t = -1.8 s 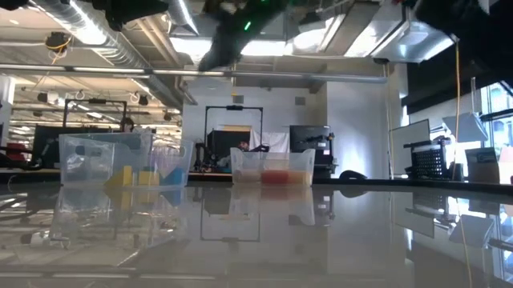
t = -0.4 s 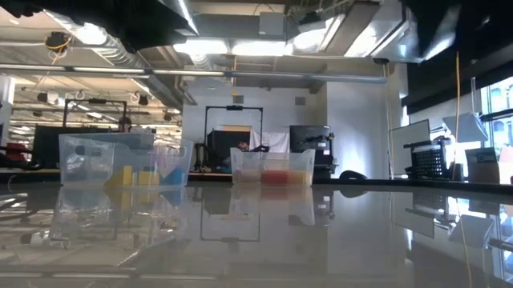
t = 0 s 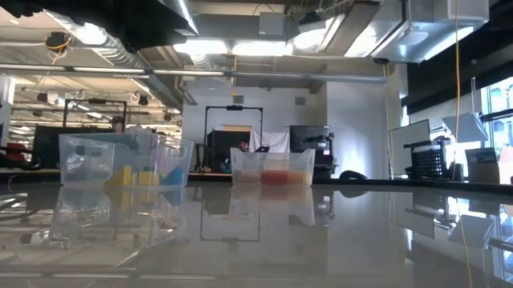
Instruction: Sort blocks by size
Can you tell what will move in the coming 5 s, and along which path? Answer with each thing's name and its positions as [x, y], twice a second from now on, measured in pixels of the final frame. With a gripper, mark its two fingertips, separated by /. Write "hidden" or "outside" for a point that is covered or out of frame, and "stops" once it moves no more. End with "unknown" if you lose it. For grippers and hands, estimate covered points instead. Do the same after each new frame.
small yellow block: hidden hidden hidden hidden hidden hidden [313, 114] [252, 102] [212, 110] hidden hidden
robot's left gripper: [186, 38]/[187, 25] [186, 38]/[187, 25] [185, 41]/[185, 30] [185, 41]/[185, 30] [185, 42]/[185, 30] [185, 32]/[185, 18] [176, 8]/outside [175, 1]/outside [175, 2]/outside outside outside
robot's right gripper: outside outside outside outside outside outside [318, 129]/[312, 127] [246, 108]/[249, 104] [207, 114]/[212, 110] [163, 111]/[169, 107] [152, 119]/[161, 114]

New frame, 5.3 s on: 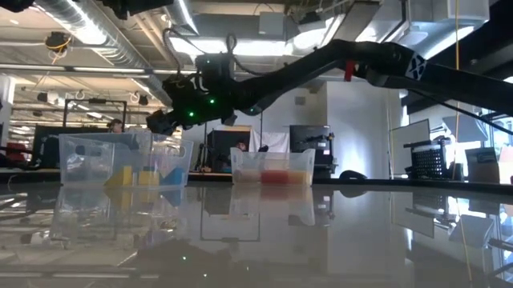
robot's left gripper: outside [169, 2]/outside [167, 19]/[165, 11] [167, 24]/[166, 22] [166, 25]/[166, 25] [158, 45]/[158, 45] [145, 60]/[145, 59] [135, 68]/[134, 67] stops
robot's right gripper: [148, 124]/[163, 116] [190, 95]/[193, 86] [240, 59]/[231, 61] [299, 56]/[287, 60] [367, 45]/[354, 48] [404, 76]/[390, 76] [418, 79]/[400, 79] [417, 81]/[400, 79] stops

